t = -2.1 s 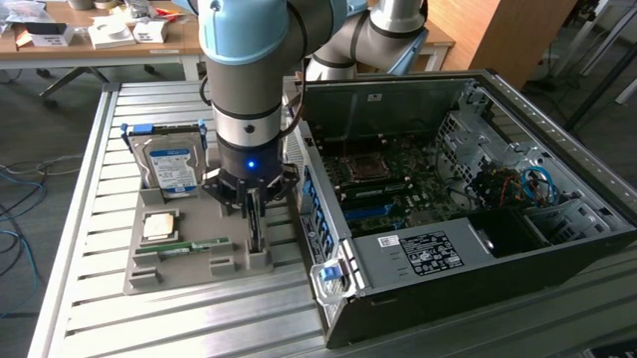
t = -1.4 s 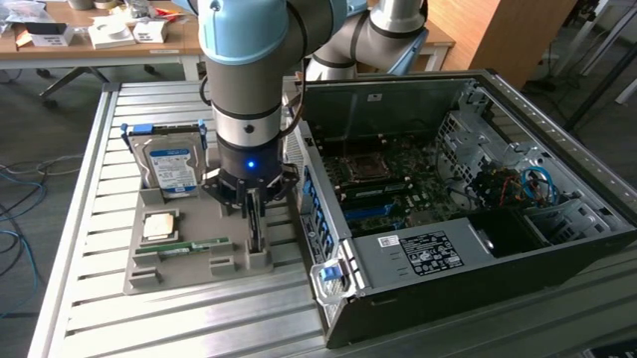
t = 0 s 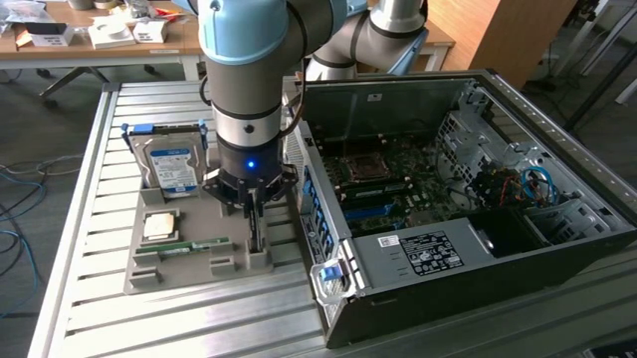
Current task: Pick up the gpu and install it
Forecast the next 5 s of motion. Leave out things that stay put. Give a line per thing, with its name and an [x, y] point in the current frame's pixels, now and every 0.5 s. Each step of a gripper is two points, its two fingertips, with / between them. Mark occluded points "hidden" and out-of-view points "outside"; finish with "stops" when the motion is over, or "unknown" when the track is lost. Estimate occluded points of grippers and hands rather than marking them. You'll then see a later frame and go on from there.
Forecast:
black graphics card: [254, 216] [254, 216] [254, 216] [254, 216] [254, 216] [254, 216] [254, 214] [254, 211] [253, 206] [253, 201] [252, 193]
gripper: [258, 211]/[248, 212] [258, 211]/[248, 212] [258, 211]/[248, 212] [258, 211]/[248, 212] [258, 211]/[248, 212] [258, 211]/[248, 212] [258, 210]/[248, 211] [258, 207]/[248, 208] [258, 202]/[247, 204] [258, 197]/[247, 198] [257, 190]/[246, 191]

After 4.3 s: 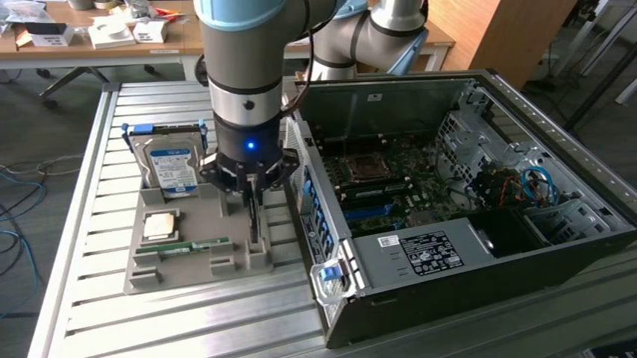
black graphics card: [253, 204] [252, 196] [252, 188] [251, 179] [251, 170] [250, 162] [250, 152] [249, 143] [249, 134] [249, 130] [248, 126]
gripper: [258, 199]/[247, 201] [257, 193]/[246, 194] [257, 186]/[246, 187] [257, 177]/[245, 178] [256, 168]/[244, 169] [256, 160]/[244, 161] [255, 150]/[243, 151] [255, 140]/[242, 141] [254, 134]/[241, 135] [254, 129]/[241, 130] [254, 125]/[240, 126]

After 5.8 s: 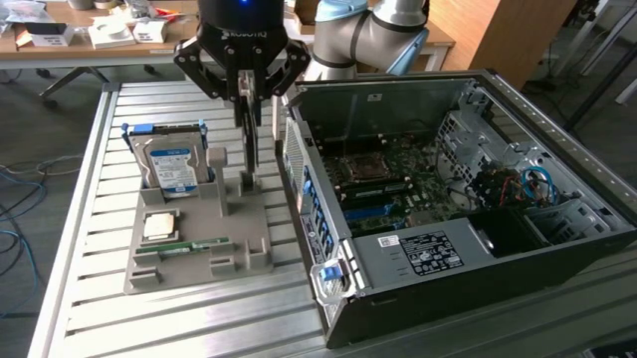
black graphics card: [248, 119] [248, 118] [248, 117] [248, 116] [248, 114] [248, 112] [248, 112] [249, 111] [253, 109] [262, 108] [272, 107]
gripper: [254, 122]/[240, 122] [254, 119]/[240, 120] [254, 118]/[240, 119] [254, 118]/[240, 118] [254, 117]/[240, 118] [254, 115]/[240, 116] [254, 115]/[240, 116] [255, 114]/[241, 114] [259, 112]/[245, 113] [267, 111]/[254, 111] [277, 109]/[264, 110]

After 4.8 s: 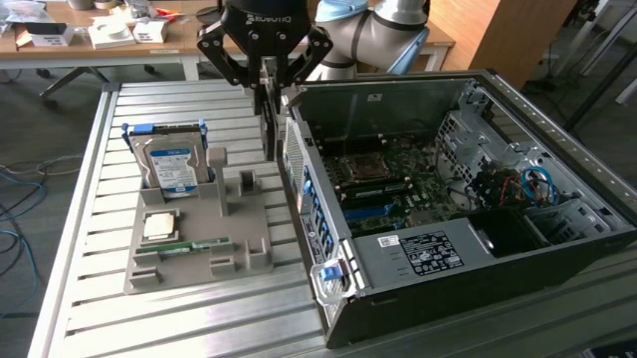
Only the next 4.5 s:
black graphics card: [268, 107] [278, 107] [287, 106] [294, 106] [301, 106] [308, 105] [317, 105] [326, 105] [337, 104] [343, 103]
gripper: [273, 110]/[260, 110] [283, 109]/[269, 109] [293, 108]/[280, 108] [300, 107]/[287, 108] [306, 107]/[293, 107] [310, 106]/[297, 107] [319, 105]/[306, 106] [328, 104]/[315, 105] [339, 103]/[326, 104] [352, 102]/[340, 103]

